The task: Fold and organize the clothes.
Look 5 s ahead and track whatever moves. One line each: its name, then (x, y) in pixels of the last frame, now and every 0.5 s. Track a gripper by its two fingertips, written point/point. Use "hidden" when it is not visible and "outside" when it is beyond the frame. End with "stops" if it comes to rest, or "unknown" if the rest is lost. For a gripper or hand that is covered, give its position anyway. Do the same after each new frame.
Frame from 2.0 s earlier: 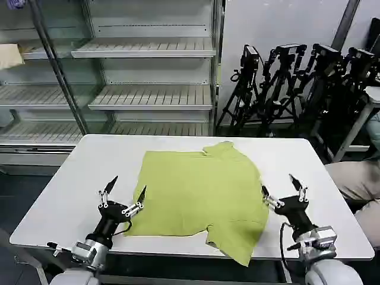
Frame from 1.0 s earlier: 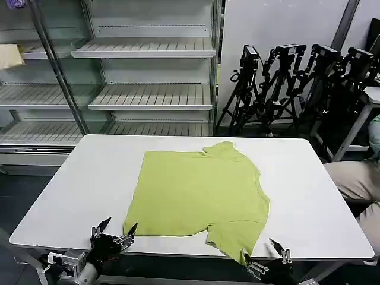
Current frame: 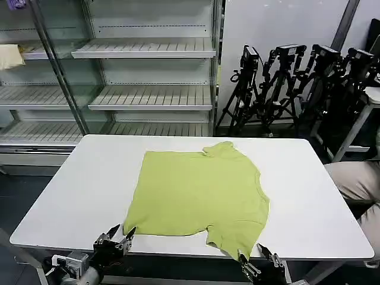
lime green t-shirt: (201, 196) (200, 195) (201, 192) (201, 180) (201, 179) (201, 178) (201, 178) (201, 178) (201, 178) (201, 178) (202, 181)
robot's left gripper: (127, 228)/(127, 228) (130, 227)/(130, 227) (134, 203)/(134, 203) (141, 185)/(141, 185) (143, 181)/(143, 181) (143, 179)/(143, 179) (133, 179)/(150, 181) (122, 177)/(141, 179) (123, 187)/(142, 189) (134, 195)/(134, 195) (135, 199)/(135, 199)
robot's right gripper: (249, 251)/(249, 251) (248, 241)/(248, 241) (251, 209)/(251, 209) (252, 189)/(252, 189) (247, 187)/(247, 187) (242, 183)/(242, 183) (233, 185)/(251, 179) (244, 184)/(264, 179) (251, 204)/(270, 198) (260, 208)/(260, 208) (261, 212)/(261, 212)

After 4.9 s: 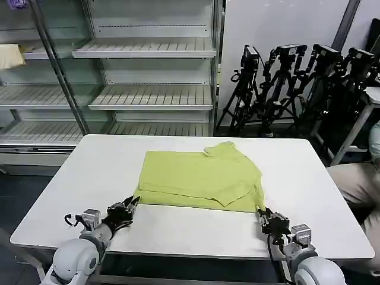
lime green t-shirt: (202, 179) (201, 191) (202, 201) (203, 206) stops
robot's left gripper: (135, 198)/(136, 198) (132, 212)/(133, 212) (119, 224)/(140, 229) (111, 208)/(134, 213) (123, 184)/(143, 189) (126, 171)/(144, 175) (129, 167)/(146, 170) (130, 168)/(146, 171) (140, 171)/(141, 171) (143, 174)/(144, 174) (140, 169)/(140, 169)
robot's right gripper: (260, 211)/(260, 211) (262, 223)/(262, 223) (258, 245)/(281, 237) (265, 231)/(288, 223) (260, 181)/(282, 178) (238, 157)/(257, 154) (232, 157)/(249, 156) (230, 160)/(247, 158) (235, 162)/(235, 162) (233, 162)/(233, 162) (237, 158)/(237, 158)

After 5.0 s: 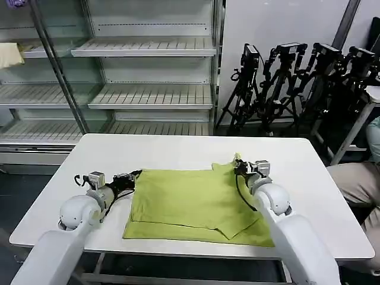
lime green t-shirt: (202, 206) (202, 208) (202, 214) (202, 216) (202, 217) (202, 217) (202, 217) (203, 217) (195, 216) (150, 211) (163, 212)
robot's left gripper: (140, 169)/(140, 169) (141, 174)/(141, 174) (140, 185)/(140, 185) (139, 191)/(139, 191) (130, 196)/(149, 200) (126, 194)/(146, 197) (137, 206)/(137, 206) (144, 209)/(144, 209) (134, 205)/(134, 205) (82, 181)/(82, 181) (141, 190)/(141, 190)
robot's right gripper: (237, 158)/(237, 158) (242, 168)/(242, 168) (246, 179)/(246, 179) (250, 183)/(250, 183) (239, 193)/(260, 188) (250, 191)/(271, 186) (261, 187)/(283, 183) (265, 188)/(288, 184) (267, 187)/(290, 183) (268, 188)/(290, 184) (266, 186)/(288, 181)

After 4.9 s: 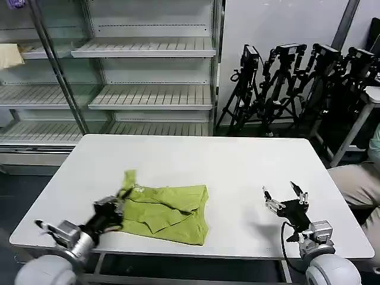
lime green t-shirt: (162, 212) (167, 213) (172, 214) (173, 214) (173, 214) (173, 214) (173, 214) (155, 213) (109, 209) (90, 202) (141, 208)
robot's left gripper: (128, 186)/(129, 186) (172, 197)/(172, 197) (186, 197)/(186, 197) (182, 188)/(203, 197) (164, 179)/(185, 186) (141, 200)/(162, 202) (147, 206)/(148, 206) (146, 207)/(146, 207) (104, 195)/(104, 195) (75, 171)/(75, 171) (176, 207)/(176, 207)

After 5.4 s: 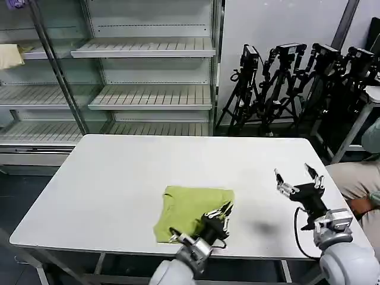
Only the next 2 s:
lime green t-shirt: (194, 215) (216, 211) (222, 211) stops
robot's left gripper: (227, 206)/(227, 206) (242, 189)/(261, 205) (236, 175)/(258, 188) (151, 156)/(173, 163) (130, 155)/(153, 162)
robot's right gripper: (277, 172)/(301, 167) (290, 153)/(316, 148) (302, 148)/(328, 142) (300, 155)/(325, 148) (293, 164)/(318, 157)

